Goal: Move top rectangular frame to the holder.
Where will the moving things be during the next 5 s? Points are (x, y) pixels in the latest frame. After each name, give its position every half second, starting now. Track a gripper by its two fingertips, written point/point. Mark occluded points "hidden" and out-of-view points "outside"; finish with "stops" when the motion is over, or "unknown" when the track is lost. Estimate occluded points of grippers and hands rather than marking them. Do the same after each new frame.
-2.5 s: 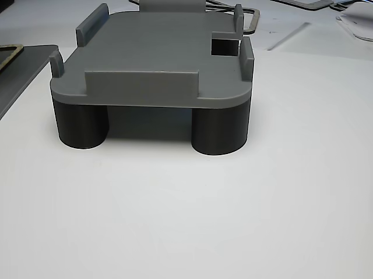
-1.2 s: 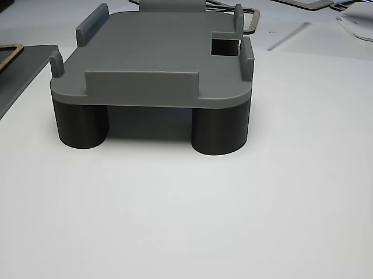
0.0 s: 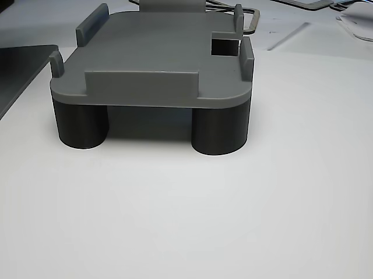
rectangular frame with beige tape: hidden (149, 0) (155, 5) (163, 12) (162, 23) (157, 28) (156, 34) (158, 42) (159, 45) stops
black robot gripper: outside outside outside (73, 28)/(89, 26) (68, 38)/(84, 35) (65, 42)/(80, 39) (59, 40)/(86, 36) (52, 36)/(97, 29) outside outside outside

